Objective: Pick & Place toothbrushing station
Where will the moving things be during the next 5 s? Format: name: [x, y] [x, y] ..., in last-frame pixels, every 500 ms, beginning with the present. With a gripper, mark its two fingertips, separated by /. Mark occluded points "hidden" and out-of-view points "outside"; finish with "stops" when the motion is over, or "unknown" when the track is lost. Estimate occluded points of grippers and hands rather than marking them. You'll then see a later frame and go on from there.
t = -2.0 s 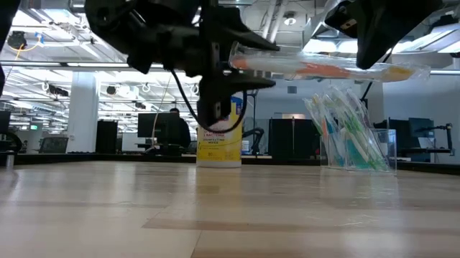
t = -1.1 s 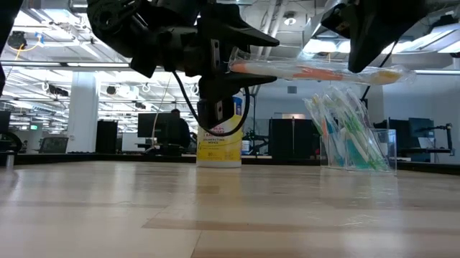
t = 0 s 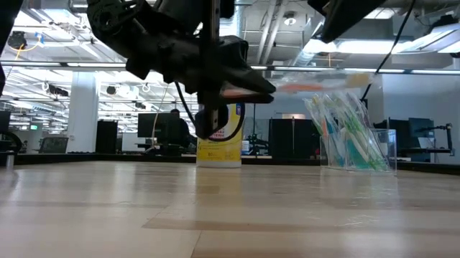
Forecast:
wrapped orange toothbrush: [298, 85] [277, 77] hidden hidden hidden hidden hidden hidden hidden hidden [283, 6]
robot's left gripper: [272, 97]/[272, 94] [260, 95]/[261, 93] [212, 21]/[212, 19] outside outside outside outside outside outside outside [200, 2]/outside
robot's right gripper: [326, 41]/[326, 41] [318, 9]/[311, 15] outside outside outside outside outside outside outside outside outside

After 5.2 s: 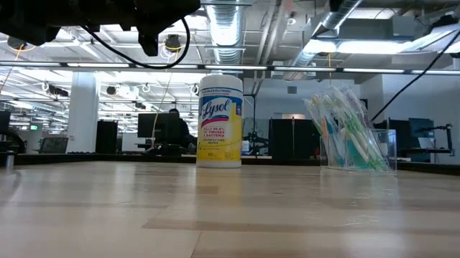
wrapped orange toothbrush: [283, 6] [316, 31] [325, 44] [334, 56] [339, 71] [338, 95] [337, 111] [338, 125] stops
robot's right gripper: outside [318, 9]/[318, 9] [332, 29]/[332, 29] [336, 40]/[336, 40] [339, 54]/[339, 54] [338, 77]/[338, 77] [336, 92]/[336, 92] [337, 105]/[337, 105] [332, 108]/[333, 109] [332, 104]/[334, 106] [334, 101]/[336, 102]

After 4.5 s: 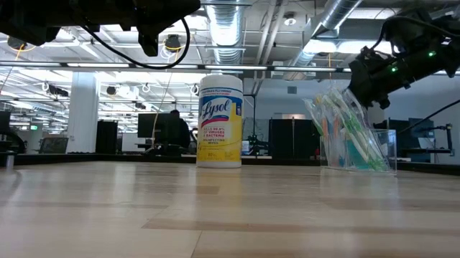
robot's left gripper: [201, 2]/outside [201, 2]/outside [200, 2]/outside outside [163, 21]/[162, 12] [145, 28]/[143, 21] [124, 63]/[121, 57] [122, 71]/[120, 66] [122, 71]/[120, 66] [123, 69]/[120, 64] [121, 51]/[117, 42]
robot's right gripper: [332, 104]/[334, 106] [334, 101]/[336, 102] [339, 86]/[341, 88] [338, 59]/[339, 64] [361, 27]/[352, 38] [397, 13]/[380, 25] [418, 25]/[397, 38] stops

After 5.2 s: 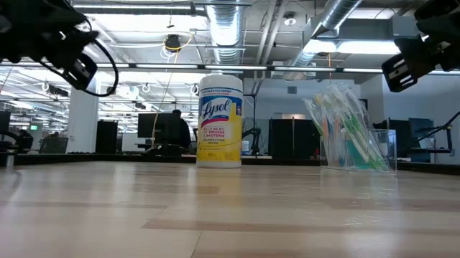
small teal mouthwash bottle: hidden hidden hidden hidden hidden hidden hidden [1, 82] [138, 71] [223, 53] [250, 32]
robot's left gripper: [101, 38]/[91, 26] [10, 15]/outside outside outside outside outside outside outside [175, 44]/[168, 29] [268, 17]/[269, 6] [279, 10]/[282, 1]
robot's right gripper: [416, 27]/[397, 42] [416, 27]/[397, 41] [416, 27]/[397, 41] [416, 27]/[397, 41] [416, 27]/[397, 41] [416, 27]/[397, 42] [408, 30]/[390, 44] [394, 33]/[379, 46] [394, 14]/[379, 27] [381, 11]/[368, 25] [343, 1]/[332, 14]

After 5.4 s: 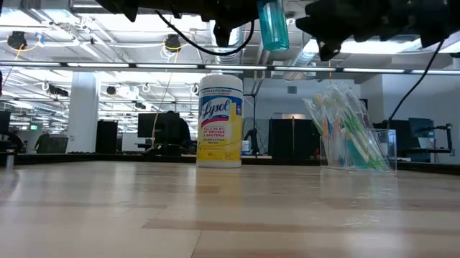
small teal mouthwash bottle: [272, 16] [272, 18] [272, 18] [282, 19] [307, 26] [328, 40] [341, 56] [349, 75] [354, 100] [356, 113] [358, 124]
robot's left gripper: [281, 6]/outside [281, 6]/outside [280, 8]/outside [276, 5]/outside [247, 9]/outside outside outside stops
robot's right gripper: [306, 11]/[297, 22] [282, 10]/[274, 21] [263, 15]/[260, 20] [270, 7]/[267, 12] [301, 19]/[299, 22] [321, 38]/[321, 40] [336, 53]/[337, 55] [341, 78]/[343, 78] [345, 98]/[347, 99] [345, 106]/[346, 108] [344, 110]/[345, 112]

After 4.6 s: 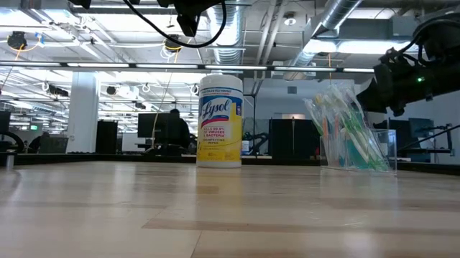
small teal mouthwash bottle: [356, 115] [358, 126] [360, 134] [360, 134] [360, 135] [361, 136] [361, 141] [361, 147] stops
robot's right gripper: [345, 106]/[346, 108] [344, 113]/[345, 114] [344, 120]/[346, 121] [345, 120]/[346, 122] [343, 119]/[346, 122] [342, 116]/[345, 118] [342, 114]/[344, 117] [344, 119]/[348, 123] [341, 98]/[346, 102] [339, 62]/[341, 67] [372, 26]/[371, 27]

